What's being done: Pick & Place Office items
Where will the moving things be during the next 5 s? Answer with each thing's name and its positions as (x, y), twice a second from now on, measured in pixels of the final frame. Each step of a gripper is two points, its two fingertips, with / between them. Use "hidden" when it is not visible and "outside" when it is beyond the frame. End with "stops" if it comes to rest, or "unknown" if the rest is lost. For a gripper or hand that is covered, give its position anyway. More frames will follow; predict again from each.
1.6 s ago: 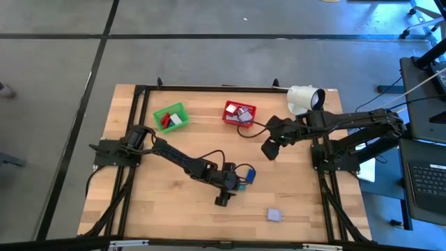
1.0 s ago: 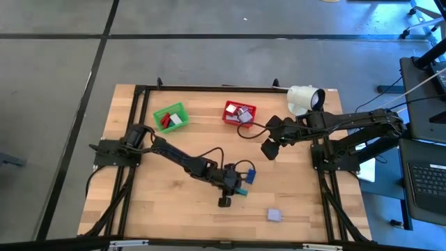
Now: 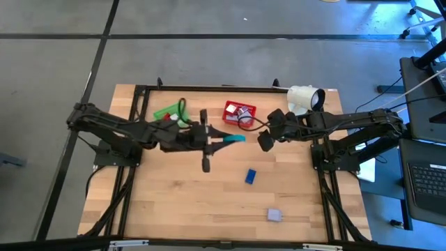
teal eraser: (234, 139) (228, 116) (222, 97) hidden hidden hidden (164, 117) stops
robot's left gripper: (234, 137)/(235, 141) (231, 112)/(233, 116) (216, 94)/(218, 97) (177, 105)/(179, 106) (162, 119)/(165, 120) (164, 117)/(169, 119) (174, 106)/(181, 109) (178, 104)/(185, 108) (180, 107)/(187, 111) stops
robot's right gripper: (260, 133)/(269, 127) (247, 130)/(253, 120) (263, 113)/(269, 103) (266, 112)/(272, 103) (264, 111)/(272, 103) (261, 115)/(268, 107) (258, 141)/(260, 130) (258, 165)/(251, 156) (253, 176)/(243, 170) (254, 180)/(245, 174) (253, 180)/(245, 175)

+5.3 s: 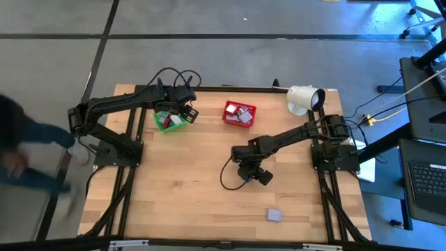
blue eraser: (250, 176) (238, 137) (235, 117) (234, 101) (233, 86) (231, 88) (232, 93) (233, 96) (233, 96) (233, 96) hidden
robot's left gripper: (180, 107)/(187, 111) (180, 107)/(187, 111) (187, 103)/(194, 106) (213, 97)/(218, 104) (222, 92)/(227, 102) (223, 85)/(231, 94) (224, 90)/(230, 93) (227, 90)/(233, 93) (228, 93)/(231, 95) (230, 93)/(231, 94) (223, 93)/(225, 94)
robot's right gripper: (251, 178)/(246, 174) (240, 144)/(238, 138) (229, 98)/(233, 91) (230, 91)/(233, 85) (231, 87)/(234, 81) (227, 94)/(230, 86) (230, 96)/(235, 88) (228, 100)/(232, 92) (228, 100)/(232, 92) (227, 102)/(232, 92) (234, 114)/(240, 101)

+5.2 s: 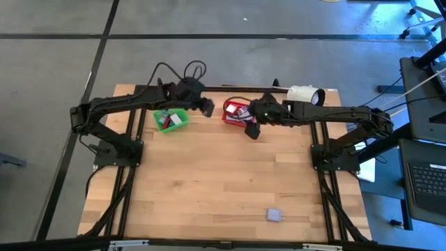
robot's left gripper: (210, 101)/(212, 102) (177, 111)/(179, 112) (174, 107)/(177, 108) (174, 107)/(177, 108) (177, 110)/(179, 112) (177, 109)/(181, 113) (175, 101)/(182, 108) (177, 100)/(183, 107) (183, 113)/(190, 118) (187, 124)/(194, 129) (188, 127)/(195, 132)
robot's right gripper: (243, 120)/(249, 108) (257, 132)/(264, 121) (256, 135)/(263, 124) (256, 143)/(263, 132) (258, 152)/(265, 141) (263, 163)/(270, 152) (272, 186)/(276, 174) (271, 202)/(276, 189) (280, 221)/(279, 206) (274, 222)/(273, 207) (274, 222)/(274, 211)

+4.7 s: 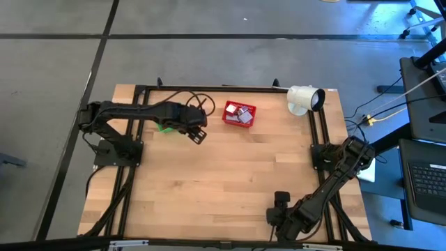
small lavender box: hidden hidden hidden (221, 131) (218, 114) (218, 99) (227, 97) (234, 103) (236, 107) (238, 108) (240, 110)
robot's left gripper: (188, 126)/(195, 131) (188, 125)/(195, 131) (189, 126)/(195, 132) (187, 126)/(192, 133) (172, 108)/(178, 115) (171, 96)/(178, 101) (173, 96)/(181, 101) (173, 98)/(182, 101) (175, 102)/(184, 106) stops
robot's right gripper: (274, 223)/(273, 209) (270, 219)/(273, 209) (258, 187)/(263, 179) (233, 149)/(238, 142) (211, 114)/(216, 107) (216, 106)/(218, 97) (225, 101)/(228, 93) (230, 106)/(235, 99) (233, 110)/(238, 104) stops

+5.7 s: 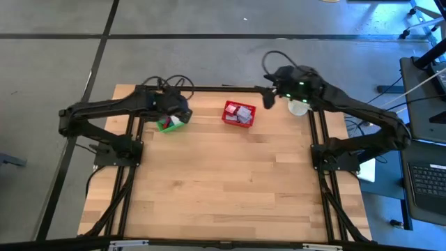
robot's left gripper: (173, 101)/(181, 105) (166, 93)/(173, 98) (153, 89)/(160, 94) (158, 99)/(162, 105) (174, 111)/(175, 118) (180, 117)/(181, 123) (180, 117)/(181, 122) (177, 114)/(180, 119) (176, 111)/(179, 116) (172, 108)/(177, 113) (159, 105)/(166, 108)
robot's right gripper: (254, 87)/(263, 77) (288, 86)/(300, 81) (289, 89)/(300, 84) (281, 110)/(288, 101) (284, 117)/(291, 108) (282, 126)/(288, 117) (287, 128)/(292, 120) (283, 129)/(286, 121) (276, 132)/(278, 124) (275, 132)/(278, 124) (278, 122)/(285, 116)

